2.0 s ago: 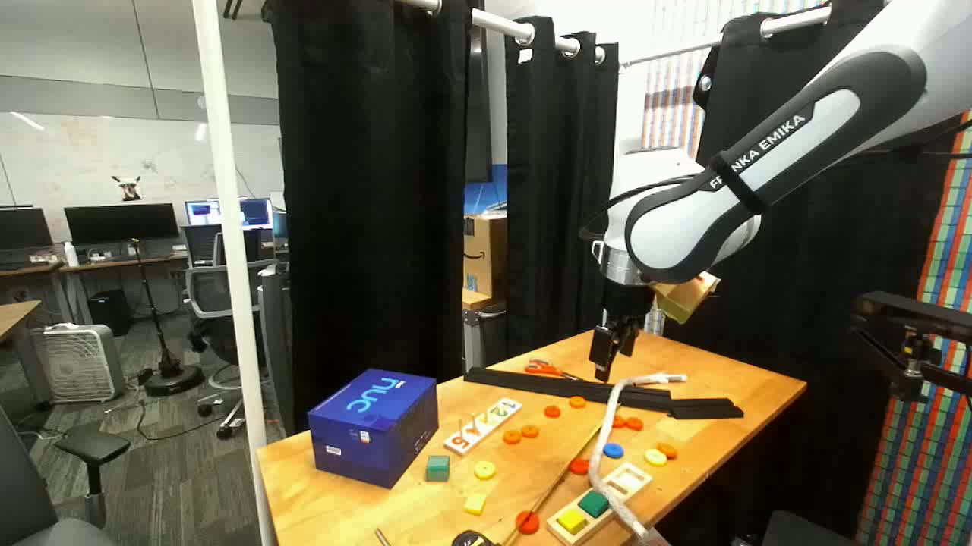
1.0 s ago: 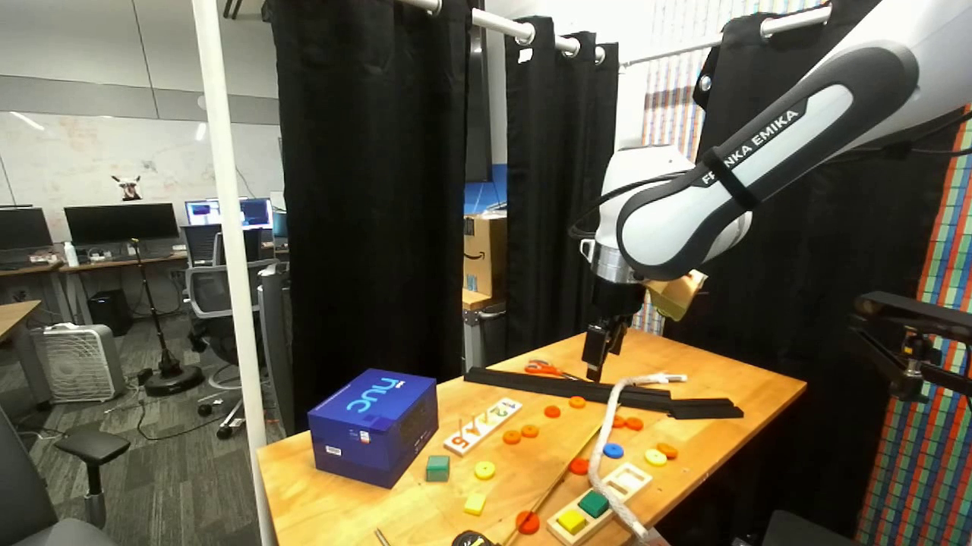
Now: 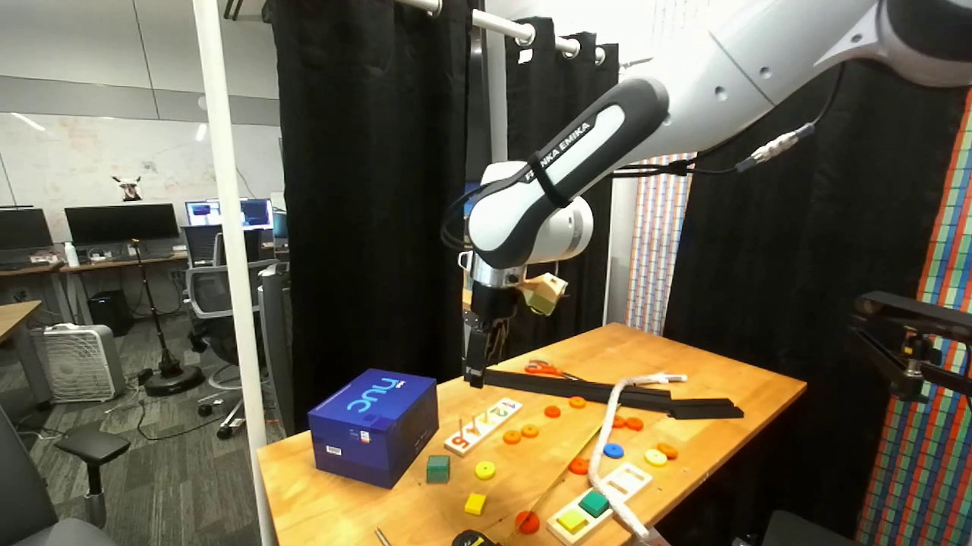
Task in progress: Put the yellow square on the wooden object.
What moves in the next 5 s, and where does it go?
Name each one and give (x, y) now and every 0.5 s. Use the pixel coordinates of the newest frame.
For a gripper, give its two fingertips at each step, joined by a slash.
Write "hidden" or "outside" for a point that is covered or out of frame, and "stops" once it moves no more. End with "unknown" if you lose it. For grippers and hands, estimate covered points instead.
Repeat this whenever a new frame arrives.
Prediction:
gripper: (492, 363)/(478, 386) (477, 407)/(468, 430) (473, 441)/(464, 464) (477, 467)/(466, 492) (492, 489)/(480, 517) (491, 491)/(477, 521) (489, 493)/(474, 523) (484, 497)/(475, 516) (480, 499)/(474, 511) (484, 497)/(477, 509) (499, 496)/(491, 508)

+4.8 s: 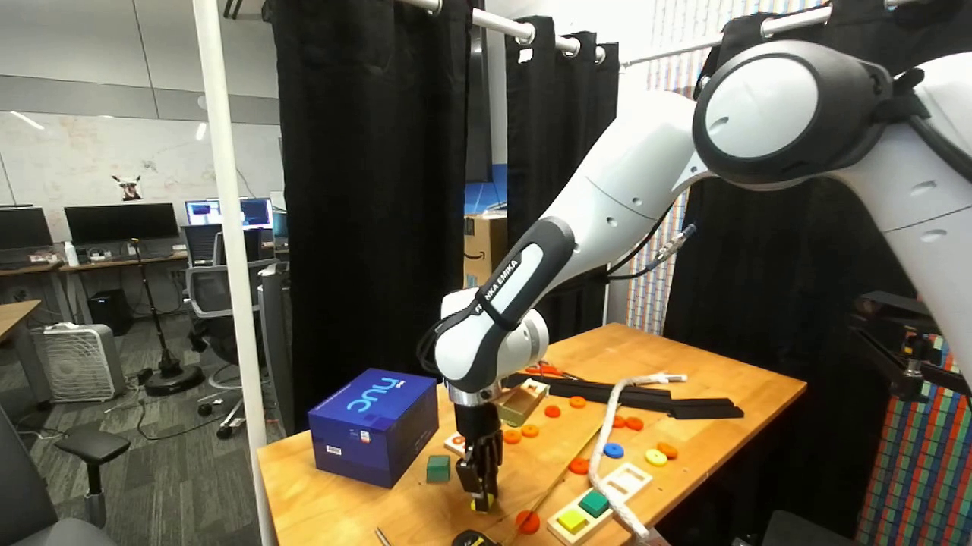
yellow square block: (483, 502) (508, 493) (531, 477) (559, 471) (583, 470) (603, 469) (621, 470) (626, 473) (633, 478) (630, 472) (627, 470)
gripper: (491, 496)/(484, 508) (516, 492)/(507, 503) (535, 471)/(524, 480) (571, 470)/(557, 478) (589, 468)/(574, 473) (610, 469)/(594, 473) (630, 471)/(615, 474) (635, 474)/(621, 478) (642, 478)/(629, 484) (640, 472)/(627, 478) (636, 469)/(623, 474)

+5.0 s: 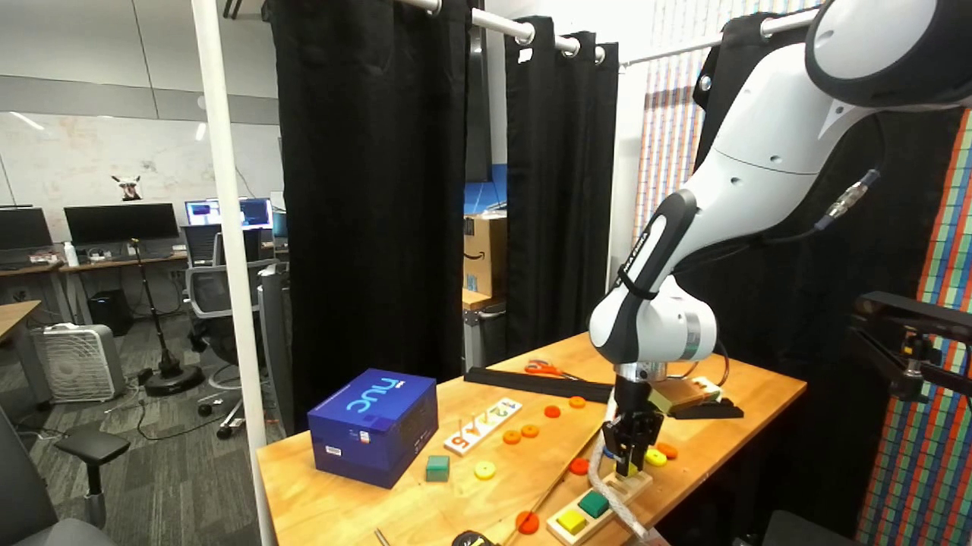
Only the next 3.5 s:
gripper: (636, 469)/(623, 474) (637, 472)/(625, 477) (641, 474)/(626, 480) (649, 465)/(618, 476) (648, 440)/(619, 453) (643, 415)/(619, 433) (652, 418)/(630, 441) (676, 414)/(642, 433)

